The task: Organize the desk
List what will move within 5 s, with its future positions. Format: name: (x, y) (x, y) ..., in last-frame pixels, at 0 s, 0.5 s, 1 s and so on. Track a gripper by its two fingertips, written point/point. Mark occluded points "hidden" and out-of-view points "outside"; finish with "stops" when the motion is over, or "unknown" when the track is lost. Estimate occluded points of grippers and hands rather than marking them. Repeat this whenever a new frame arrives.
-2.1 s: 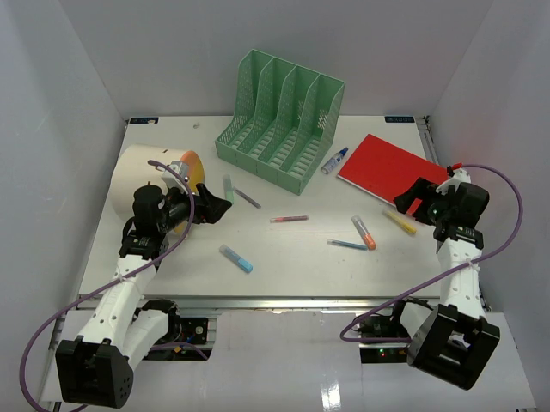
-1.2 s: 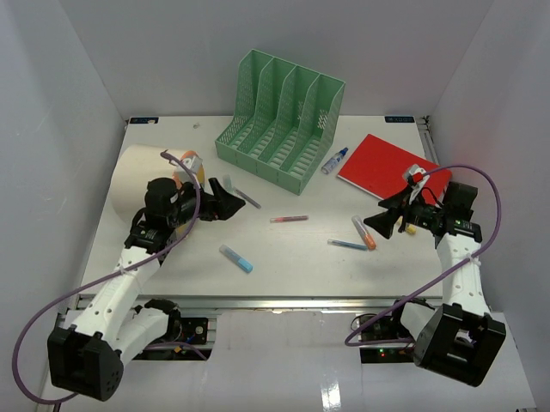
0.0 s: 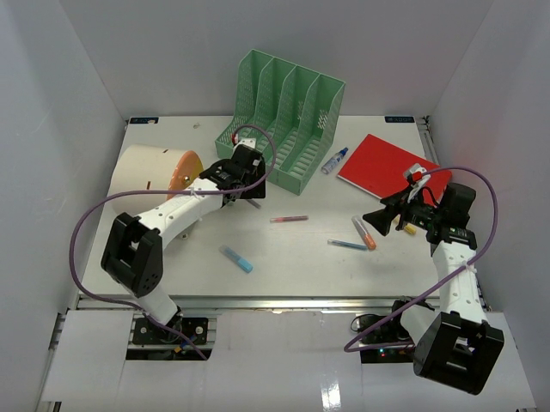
robot's left gripper: (237, 190)/(258, 191) (237, 203)/(256, 203) (220, 199)/(238, 194) (201, 174)/(216, 173) (183, 174)/(194, 175) (181, 180)/(191, 182) (181, 182)/(191, 184) (182, 178)/(191, 181) (182, 175)/(191, 178) (182, 177)/(186, 178) (199, 182)/(203, 183)

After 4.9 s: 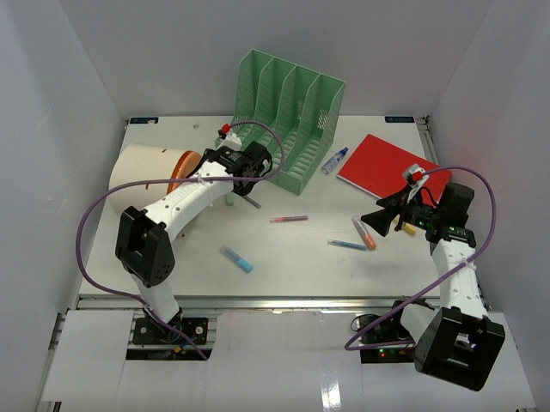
blue highlighter: (236, 259) (236, 259) (236, 259) (236, 259) (238, 258) (244, 255) (239, 206) hidden hidden hidden hidden
robot's left gripper: (188, 179)/(192, 180) (217, 189)/(217, 189) (228, 205)/(252, 209) (232, 264)/(259, 258) (229, 264)/(249, 254) (238, 257)/(243, 254) (247, 207)/(255, 207) (180, 160)/(188, 160) (172, 164)/(179, 165) (178, 170)/(185, 171) (181, 170)/(188, 172)

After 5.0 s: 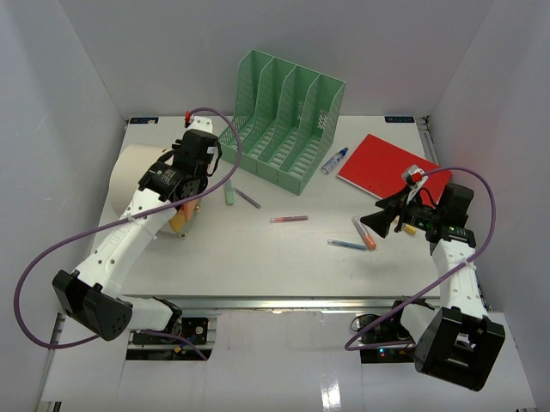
orange highlighter: (364, 233) (364, 233) (364, 233) (364, 233) (364, 233) (361, 224) (313, 170) (216, 140) (174, 160) (180, 172) (176, 183)
robot's left gripper: (181, 170)/(188, 172) (169, 168)/(191, 170) (174, 151)/(208, 153) (219, 197)/(243, 202) (217, 205)/(239, 210) (216, 210)/(238, 214) (208, 201)/(227, 207) (164, 190)/(177, 197) (161, 195)/(175, 196) (161, 199)/(175, 200) (167, 199)/(182, 200)
robot's right gripper: (361, 217)/(375, 203) (361, 217)/(375, 203) (357, 217)/(373, 202) (348, 229)/(371, 218) (353, 231)/(366, 225) (356, 228)/(362, 225) (284, 149)/(288, 142) (199, 129)/(204, 126) (172, 151)/(178, 151) (175, 163)/(183, 164) (166, 159)/(190, 157)

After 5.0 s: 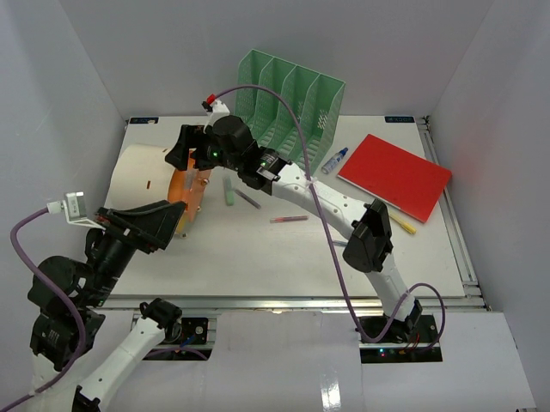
robot's left gripper: (169, 199)/(184, 200) (231, 193)/(247, 191) (252, 201)/(268, 201) (227, 183)/(243, 183) (220, 187)/(235, 188) (219, 191)/(232, 192) (225, 193)/(232, 193) (233, 199)/(240, 199) (229, 171)/(236, 172) (182, 158)/(190, 158) (171, 168)/(193, 169)
robot's right gripper: (166, 158)/(190, 155) (272, 147)/(277, 137) (338, 197)/(349, 182) (348, 203)/(358, 188) (349, 205)/(358, 188) (350, 205)/(359, 188) stops

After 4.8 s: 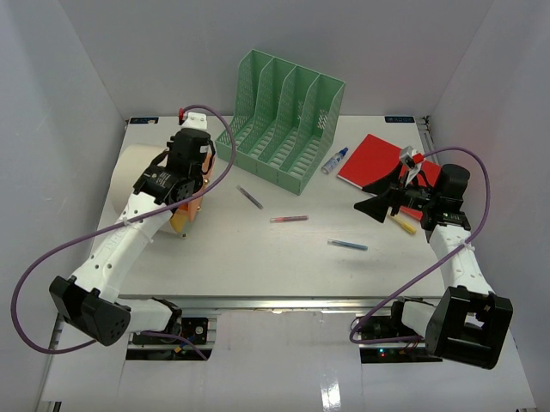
yellow highlighter: (400, 221) (400, 221) (400, 221) (400, 221) (399, 221) (386, 214) (369, 204) (211, 164) (193, 167) (185, 166) (186, 171)
robot's left gripper: (177, 165)/(185, 166) (175, 166)/(201, 168) (209, 190)/(234, 197) (214, 210)/(235, 220) (213, 213)/(235, 222) (212, 219)/(232, 226) (204, 209)/(221, 216) (142, 202)/(155, 205) (141, 205)/(156, 206) (140, 211)/(154, 212) (145, 214)/(160, 216)
robot's right gripper: (354, 204)/(362, 188) (356, 203)/(364, 187) (375, 201)/(394, 190) (389, 228)/(402, 216) (391, 224)/(399, 216) (390, 222)/(392, 218) (300, 183)/(300, 177) (221, 169)/(218, 164) (182, 177)/(178, 174) (182, 172)/(178, 170) (189, 177)/(183, 174)

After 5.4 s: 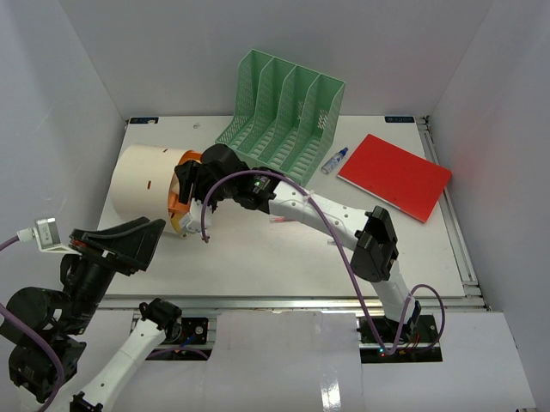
orange drawer with brass knob: (191, 181) (191, 181) (191, 181) hidden hidden hidden (178, 173) stops
robot's left gripper: (148, 215)/(163, 217) (182, 205)/(200, 206) (236, 195)/(240, 194) (230, 182)/(233, 183) (195, 168)/(223, 174) (183, 161)/(212, 166) (214, 176)/(228, 177) (205, 192)/(223, 190) (195, 191)/(208, 190) (185, 190)/(198, 189) (185, 191)/(192, 191)
robot's right gripper: (190, 177)/(176, 170) (208, 168)/(199, 159) (302, 188)/(303, 186) (333, 186)/(334, 185) (334, 188)/(334, 187) (337, 188)/(337, 187) stops

